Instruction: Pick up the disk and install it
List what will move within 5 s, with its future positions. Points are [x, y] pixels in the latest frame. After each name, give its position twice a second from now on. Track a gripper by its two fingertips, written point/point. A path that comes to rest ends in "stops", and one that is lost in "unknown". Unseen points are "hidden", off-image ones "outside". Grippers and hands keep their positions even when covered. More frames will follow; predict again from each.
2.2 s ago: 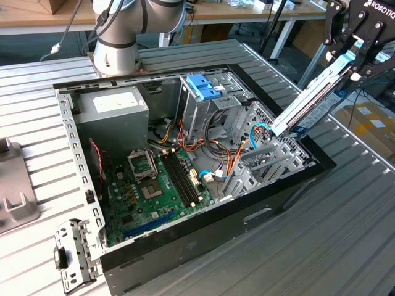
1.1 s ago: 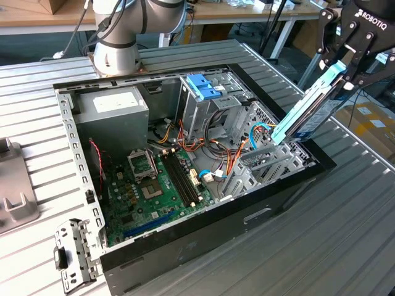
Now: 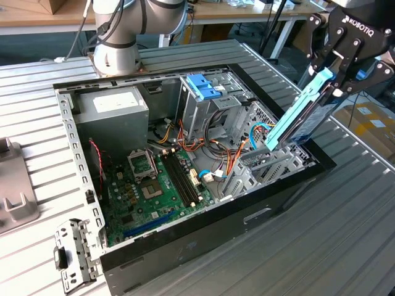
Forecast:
hard disk in blue caddy: [310, 109] [307, 111] [304, 114] [301, 116] [298, 119] [297, 120] [297, 121] [296, 119] [294, 119] [289, 120] [285, 122]
gripper: [311, 89]/[324, 101] [307, 93]/[319, 105] [303, 96]/[315, 108] [299, 99]/[311, 111] [294, 104]/[306, 116] [292, 107]/[304, 119] [292, 106]/[304, 118] [295, 102]/[306, 115] [294, 103]/[305, 116] [288, 104]/[298, 117] [284, 106]/[294, 118]

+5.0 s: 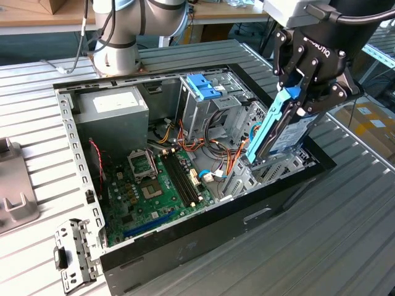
hard disk in blue caddy: [285, 122] [282, 123] [280, 124] [279, 124] [277, 126] [275, 128] [274, 130] [274, 132] [273, 133] [272, 134] [262, 156]
gripper: [284, 106]/[294, 118] [280, 109]/[290, 121] [278, 108]/[289, 121] [277, 109]/[287, 121] [276, 110]/[286, 123] [273, 114]/[284, 126] [272, 116]/[282, 128] [271, 118]/[281, 131] stops

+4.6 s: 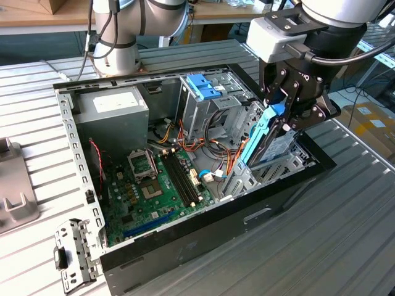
hard disk in blue caddy: [272, 134] [260, 161] [255, 172] stops
gripper: [270, 120]/[280, 132] [269, 118]/[281, 134] [268, 118]/[280, 134] [271, 127]/[274, 131] [275, 131]/[276, 132] [275, 133]/[276, 134] [276, 134]/[276, 135] [279, 137]/[280, 137] [286, 144]/[286, 145] [294, 143]/[295, 143] [302, 141]/[302, 141]

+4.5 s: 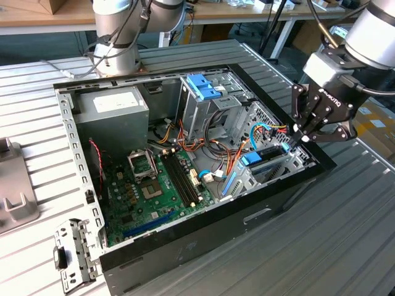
gripper: [294, 143]/[295, 143] [302, 141]/[302, 141] [306, 139]/[306, 140] [306, 139]/[306, 140] [306, 139]/[306, 140] [306, 140]/[307, 140] [308, 142]/[309, 143] [309, 143]/[310, 143] [309, 143]/[310, 144] [306, 139]/[313, 147] [304, 137]/[313, 148]

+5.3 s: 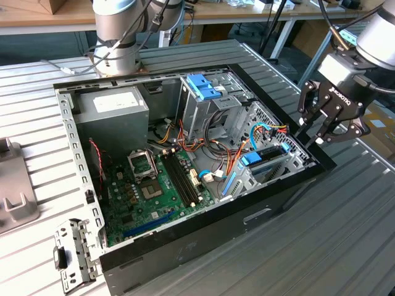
gripper: [300, 133]/[309, 144] [296, 130]/[306, 140] [295, 130]/[306, 140] [294, 129]/[305, 138] [292, 128]/[304, 137] [291, 128]/[303, 136] [291, 127]/[303, 135] [290, 126]/[303, 134] [289, 125]/[301, 132] [286, 123]/[299, 130] [285, 125]/[297, 131]

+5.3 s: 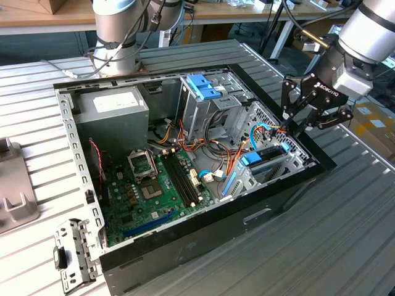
black power cable connector: [288, 130] [287, 131] [287, 131] [287, 131] [287, 132] [286, 131] [283, 131] [280, 132] [279, 134] [277, 134] [276, 135]
gripper: [284, 125]/[297, 132] [284, 126]/[296, 132] [284, 126]/[296, 132] [288, 129]/[292, 130] [288, 129]/[292, 130] [288, 128]/[291, 130] [286, 128]/[289, 129] [282, 130]/[285, 132] stops

